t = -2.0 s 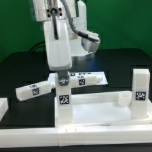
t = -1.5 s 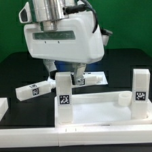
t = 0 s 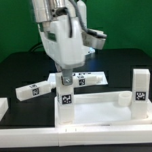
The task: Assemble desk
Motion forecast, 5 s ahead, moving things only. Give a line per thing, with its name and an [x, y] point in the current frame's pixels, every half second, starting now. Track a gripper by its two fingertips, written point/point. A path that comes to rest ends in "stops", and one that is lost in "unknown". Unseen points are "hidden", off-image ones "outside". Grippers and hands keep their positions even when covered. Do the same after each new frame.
gripper: [64, 80]/[67, 83] [64, 80]/[66, 84] [54, 80]/[76, 83] [51, 84]/[82, 82] [58, 83]/[69, 84] [62, 82]/[62, 85] [56, 80]/[69, 83] [51, 82]/[78, 82] [54, 84]/[79, 82] [62, 82]/[70, 84] [64, 82]/[66, 85]

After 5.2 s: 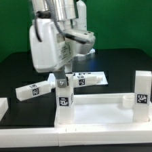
white desk top: [105, 114] [105, 114] [105, 114] [105, 114] [105, 114] [105, 114] [105, 114] [105, 114] [104, 112] [100, 107] [95, 104]
white desk leg: [65, 100] [65, 99] [65, 99] [65, 99] [65, 99] [65, 99] [65, 99] [65, 99] [65, 99] [67, 99] [76, 96]
white desk leg: [142, 96] [142, 96] [142, 96] [142, 96] [142, 96] [142, 96] [142, 96] [142, 96] [142, 95] [140, 91] [134, 84]
gripper: [67, 81]/[65, 85] [70, 81]/[61, 87] [85, 65]/[78, 73] [85, 67]/[78, 75] [100, 66]/[101, 75] [98, 73]/[100, 83] [99, 92]/[101, 103] [99, 95]/[101, 103] [100, 98]/[100, 99] [91, 86]/[92, 86] [82, 75]/[83, 75]

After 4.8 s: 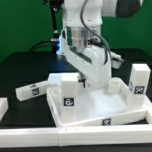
white desk top: [95, 105] [93, 102] [92, 101] [92, 101] [92, 101] [92, 101] [92, 101] [92, 103] [91, 98] [90, 88] [90, 89]
white desk leg: [69, 98] [86, 94] [100, 91] [103, 91] [103, 91] [103, 91] [103, 91] [98, 94] [103, 84] [116, 67] [123, 66]
white desk leg: [138, 88] [128, 78] [121, 72] [121, 72] [121, 72] [121, 72] [121, 72] [125, 75] [122, 68] [104, 59] [96, 58]
gripper: [86, 86]/[87, 87] [81, 72]/[83, 73] [78, 70]/[79, 70] [69, 74]/[78, 74] [62, 78]/[86, 78] [57, 92]/[79, 94] [61, 93]/[75, 95] [69, 94]/[71, 95] [67, 92]/[68, 92] [61, 85]/[63, 84] [80, 89]/[82, 89]

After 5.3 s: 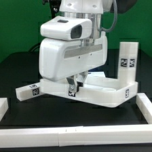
white desk top: [90, 89] [86, 93] [90, 100] [99, 109] [103, 111] [104, 113] stops
white desk leg: [128, 65] [114, 68] [116, 73] [126, 79] [128, 81] [130, 82] stops
white desk leg: [91, 57] [62, 66] [56, 75] [65, 82] [66, 83] [66, 84] stops
gripper: [75, 90]/[77, 90] [93, 97]/[93, 96] [100, 106]/[100, 106] [103, 114]/[103, 113] [110, 120]/[110, 119] [110, 122]/[109, 121] [106, 90]/[111, 85] [95, 83]/[113, 80] [75, 45]/[100, 45] [72, 47]/[99, 47] [76, 54]/[98, 55]

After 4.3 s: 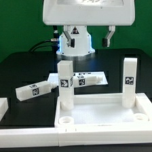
gripper: [75, 46]/[102, 46] [73, 53]/[95, 55] [73, 59]/[94, 60] [69, 71]/[86, 73] [65, 72]/[78, 74] [66, 72]/[77, 74] [73, 72]/[82, 75] [74, 75]/[83, 80] [74, 75]/[83, 79] [70, 75]/[78, 79] [73, 77]/[74, 77]

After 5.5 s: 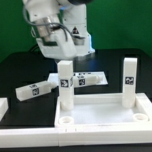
white desk leg: [83, 81] [83, 81] [83, 81] [84, 81] [84, 80] [70, 75] [51, 67] [40, 65] [28, 77] [27, 81] [29, 81]
white desk leg: [35, 90] [35, 90] [35, 90] [35, 90] [35, 90] [32, 91] stops
gripper: [64, 71]/[64, 71] [60, 69]/[64, 70] [65, 80]/[69, 83] [75, 81]/[80, 86] [76, 82]/[79, 84] [59, 75]/[64, 75] [52, 72]/[58, 71] [32, 67]/[37, 65] [18, 81]/[22, 80] [21, 82]/[27, 81] [14, 79]/[21, 78]

